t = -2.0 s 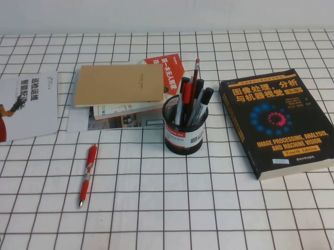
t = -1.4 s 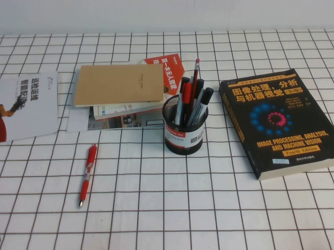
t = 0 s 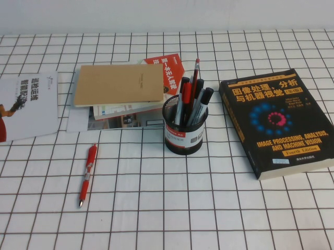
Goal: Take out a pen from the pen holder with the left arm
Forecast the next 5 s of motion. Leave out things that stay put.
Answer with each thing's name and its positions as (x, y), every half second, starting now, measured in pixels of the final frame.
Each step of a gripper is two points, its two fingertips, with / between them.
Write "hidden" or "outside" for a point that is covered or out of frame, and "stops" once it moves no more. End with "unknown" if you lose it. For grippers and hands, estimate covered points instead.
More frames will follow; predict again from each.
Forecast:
red and black marker: (185, 114) (185, 114) (185, 114) (185, 114) (185, 114) (185, 114) (185, 113) (185, 112) (185, 108) (170, 80) (142, 32)
black robot gripper: outside outside (140, 134)/(143, 97) (156, 122)/(158, 89) (178, 114)/(176, 83) (187, 114)/(184, 87) (191, 110)/(190, 92) (191, 105)/(191, 92) (191, 96)/(191, 87) (176, 65)/(175, 60) (148, 21)/(145, 19)

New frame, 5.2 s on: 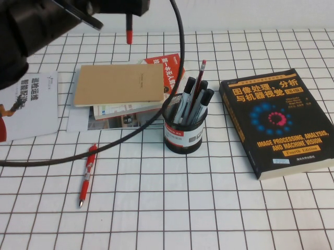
red and black marker: (129, 10) (110, 17) (136, 43) (131, 71) (127, 99) (115, 132) (92, 175) (87, 187) (94, 179) stops
black robot gripper: (135, 0)/(130, 0) (115, 5)/(111, 3) (140, 18)/(138, 10) (137, 47)/(135, 39) (134, 76)/(132, 69) (124, 108)/(121, 102) (105, 146)/(97, 143) (100, 157)/(90, 156) (103, 153)/(94, 151) (106, 155)/(93, 154) (104, 152)/(83, 146)

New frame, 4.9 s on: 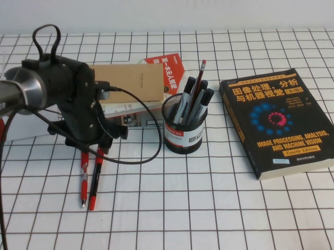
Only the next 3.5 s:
black robot gripper: (106, 152)/(83, 149) (93, 152)/(80, 130) (62, 177)/(57, 145) (27, 216)/(26, 185) outside outside outside outside

